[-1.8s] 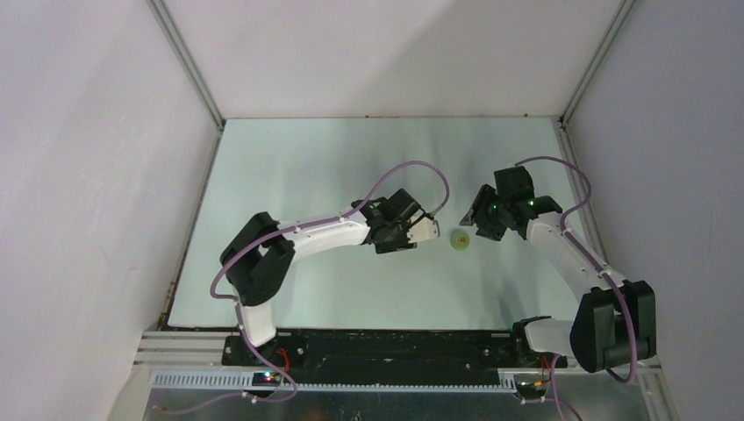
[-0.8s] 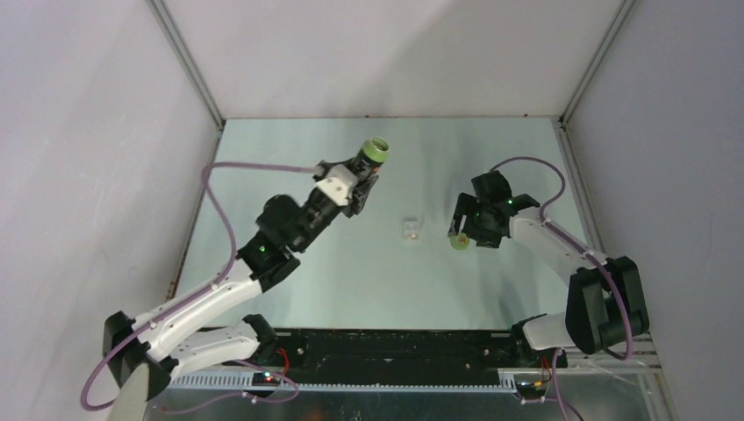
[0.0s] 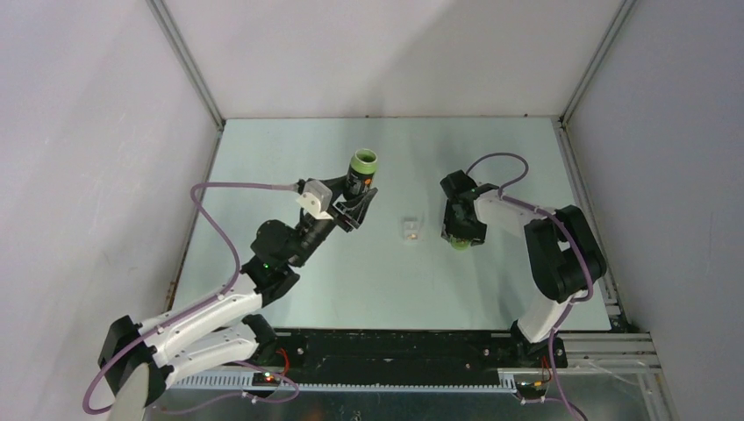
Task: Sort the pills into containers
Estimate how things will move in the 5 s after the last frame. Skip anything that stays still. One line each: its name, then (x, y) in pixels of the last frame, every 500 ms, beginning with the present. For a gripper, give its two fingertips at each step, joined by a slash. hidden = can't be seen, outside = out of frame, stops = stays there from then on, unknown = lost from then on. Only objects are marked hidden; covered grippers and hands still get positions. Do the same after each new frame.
green pill bottle with black label: (360, 174) (359, 181) (370, 191) (379, 202) (384, 207) (387, 212) (388, 218) (388, 221) stops
green bottle cap: (460, 240) (458, 235) (441, 201) (419, 189) (410, 197) (405, 204) (403, 211) (403, 215) stops
robot's left gripper: (358, 174)/(375, 186) (360, 183)/(375, 195) (366, 188)/(378, 203) (381, 200)/(388, 219) (385, 207)/(390, 226) (386, 210)/(391, 229) (387, 217)/(390, 237) (387, 224)/(389, 243) (385, 224)/(389, 241) (385, 223)/(390, 241) (391, 225)/(393, 244)
robot's right gripper: (452, 239)/(472, 243) (452, 236)/(467, 239) (443, 193)/(456, 197) (409, 194)/(417, 189) (404, 202)/(414, 197) (400, 207)/(410, 201) (401, 216)/(411, 209) (402, 222)/(413, 215) (397, 216)/(411, 215) (396, 214)/(409, 216) (401, 223)/(410, 215)

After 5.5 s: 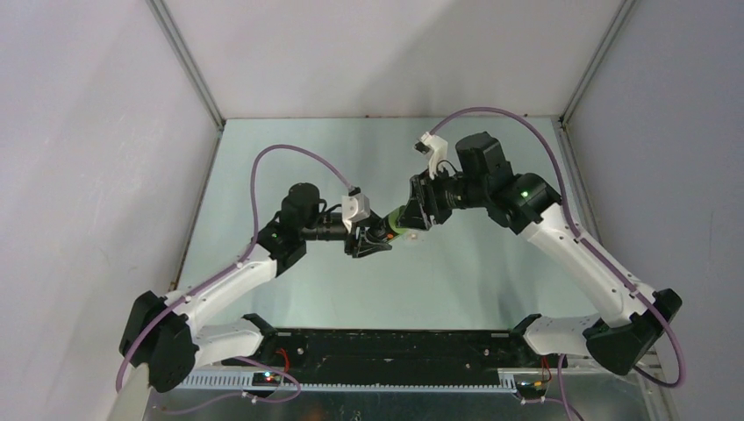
green pill bottle with black label: (388, 226) (383, 228) (384, 229) (383, 227) (383, 225) (380, 222) (376, 221) (374, 218) (377, 217) (382, 220) (389, 227)
green bottle cap: (401, 220) (392, 221) (394, 224) (394, 221) (393, 218) (391, 215) (386, 217) (385, 213) (387, 213) (393, 217) (401, 222)
robot's left gripper: (390, 227)/(393, 245) (381, 225)/(386, 242) (383, 228)/(385, 246) (381, 231)/(383, 249) (379, 223)/(383, 241) (376, 221)/(381, 238) (367, 217)/(373, 236) (368, 211)/(374, 229) (368, 209)/(374, 227) (376, 212)/(382, 230) (390, 223)/(393, 243)
robot's right gripper: (397, 223)/(407, 214) (386, 217)/(401, 215) (391, 227)/(403, 217) (391, 230)/(404, 220) (386, 215)/(402, 218) (384, 212)/(400, 218) (377, 216)/(394, 220) (378, 209)/(393, 218) (378, 209)/(395, 219) (374, 207)/(405, 220) (406, 203)/(435, 200)

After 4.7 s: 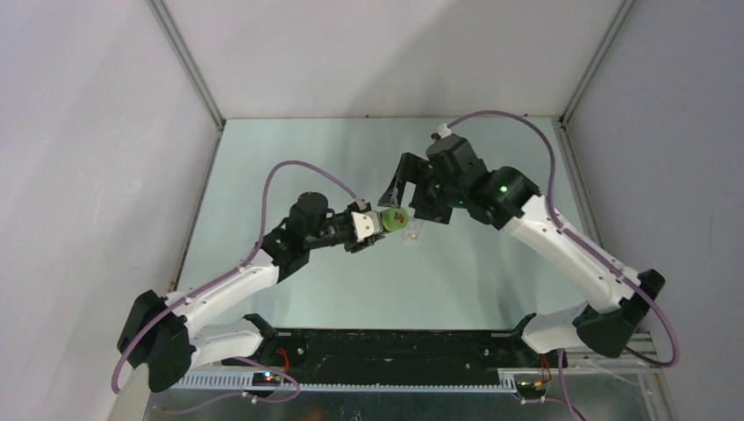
green pill bottle with black label: (384, 222) (390, 229) (392, 233) (394, 235) (396, 231) (395, 229) (394, 227) (390, 222) (388, 218) (387, 224) (386, 231)
green bottle cap: (395, 219) (403, 223) (404, 228) (407, 230) (409, 226) (408, 224) (406, 222) (402, 216) (400, 212) (398, 219) (398, 228)
robot's left gripper: (380, 216)/(384, 235) (396, 228)/(396, 248) (399, 236)/(397, 255) (399, 234)/(397, 253) (399, 229)/(398, 248) (399, 228)/(398, 247) (399, 227)/(398, 247) (392, 219)/(394, 238) (387, 215)/(391, 234) (388, 225)/(389, 245) (390, 231)/(390, 251)
robot's right gripper: (382, 202)/(414, 213) (409, 230)/(433, 212) (408, 244)/(424, 218) (398, 216)/(412, 203) (398, 200)/(427, 196) (405, 221)/(428, 205) (403, 234)/(421, 215) (394, 211)/(411, 211) (392, 188)/(420, 201) (401, 218)/(424, 200) (398, 240)/(412, 216)

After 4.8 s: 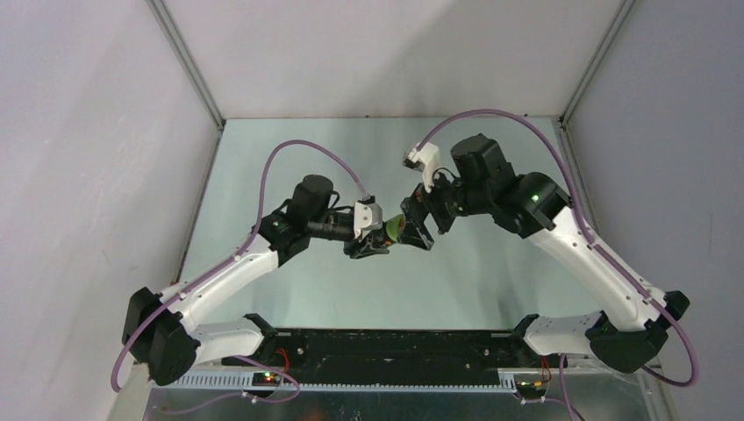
green bottle cap: (398, 228) (398, 228) (401, 222) (401, 220) (398, 226) (401, 227) (402, 223) (399, 224) (396, 224) (394, 216) (394, 213)
robot's left gripper: (389, 231)/(390, 250) (390, 231)/(390, 250) (387, 221)/(389, 240) (389, 222)/(391, 241) (390, 228)/(391, 247) (389, 227)/(390, 247) (390, 223)/(391, 243) (390, 223)/(391, 244) (390, 223)/(391, 244) (387, 217)/(389, 237) (384, 209)/(388, 229)
robot's right gripper: (399, 237)/(417, 209) (397, 230)/(408, 217) (390, 205)/(416, 208) (396, 201)/(423, 195) (399, 241)/(419, 212) (394, 220)/(409, 207) (383, 194)/(417, 190) (404, 229)/(427, 204) (397, 233)/(414, 209) (387, 214)/(403, 207) (385, 188)/(416, 191)

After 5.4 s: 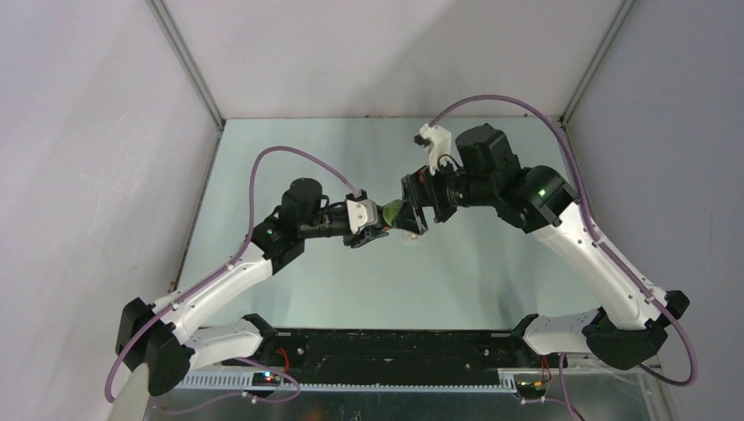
robot's right gripper: (394, 221)/(418, 202) (397, 231)/(414, 206) (388, 227)/(404, 207) (387, 219)/(400, 209) (372, 189)/(405, 193) (393, 227)/(418, 203) (388, 228)/(401, 210) (382, 213)/(400, 207) (376, 209)/(408, 206) (389, 233)/(411, 211) (389, 227)/(402, 214)

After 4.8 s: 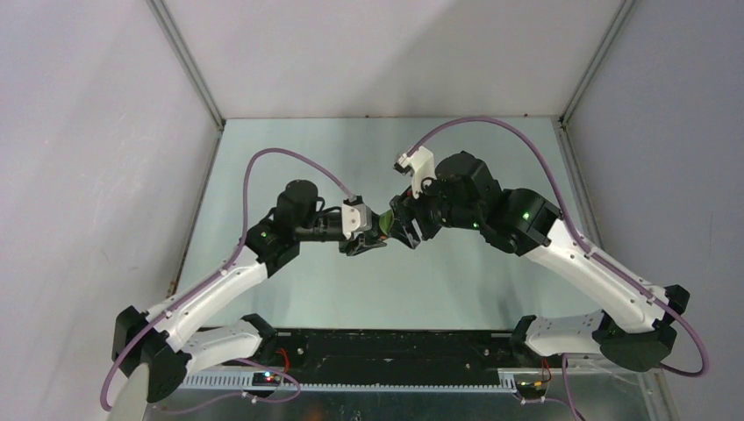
green pill bottle with black label: (375, 227) (379, 219) (388, 213) (394, 206) (475, 209) (486, 213) stops
green bottle cap: (388, 223) (389, 214) (399, 208) hidden hidden hidden hidden (489, 200) hidden hidden hidden
robot's left gripper: (385, 222)/(387, 243) (383, 216)/(387, 236) (383, 209)/(387, 229) (379, 194)/(390, 230) (357, 178)/(384, 199) (347, 198)/(377, 201) (348, 202)/(374, 201) (382, 211)/(395, 208) (399, 228)/(408, 226) (404, 226)/(413, 223) (405, 227)/(412, 224)
robot's right gripper: (389, 230)/(406, 212) (387, 216)/(403, 207) (381, 209)/(411, 205) (389, 203)/(408, 202) (480, 199)/(499, 205) (481, 209)/(497, 215) (480, 204)/(506, 213) (476, 187)/(498, 195) (449, 201)/(460, 205) (444, 223)/(453, 226) (437, 228)/(446, 231)

